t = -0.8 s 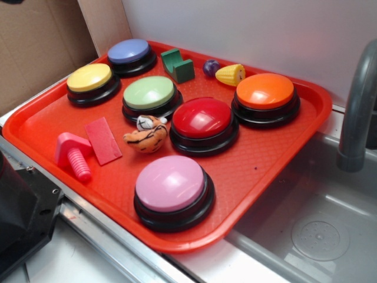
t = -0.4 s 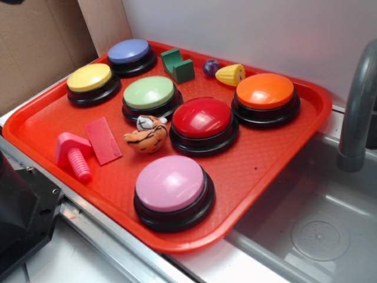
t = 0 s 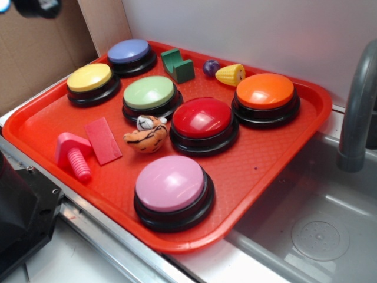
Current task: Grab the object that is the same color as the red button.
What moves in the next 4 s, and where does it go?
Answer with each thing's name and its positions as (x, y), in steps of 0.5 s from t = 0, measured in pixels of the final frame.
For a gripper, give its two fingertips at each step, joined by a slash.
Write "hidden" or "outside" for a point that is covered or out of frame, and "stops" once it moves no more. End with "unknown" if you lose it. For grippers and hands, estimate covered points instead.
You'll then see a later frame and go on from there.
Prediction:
plush tiger toy: (147, 135) (147, 135) (147, 135) (147, 135) (147, 135) (147, 135) (145, 133) (141, 128) (138, 125)
robot's right gripper: (12, 16)/(53, 19) (57, 66)/(105, 68) (68, 92)/(115, 91) (66, 117)/(113, 110) (76, 136)/(121, 129) (83, 143)/(126, 134) (85, 144)/(128, 133) (88, 141)/(121, 129) (86, 142)/(119, 131)

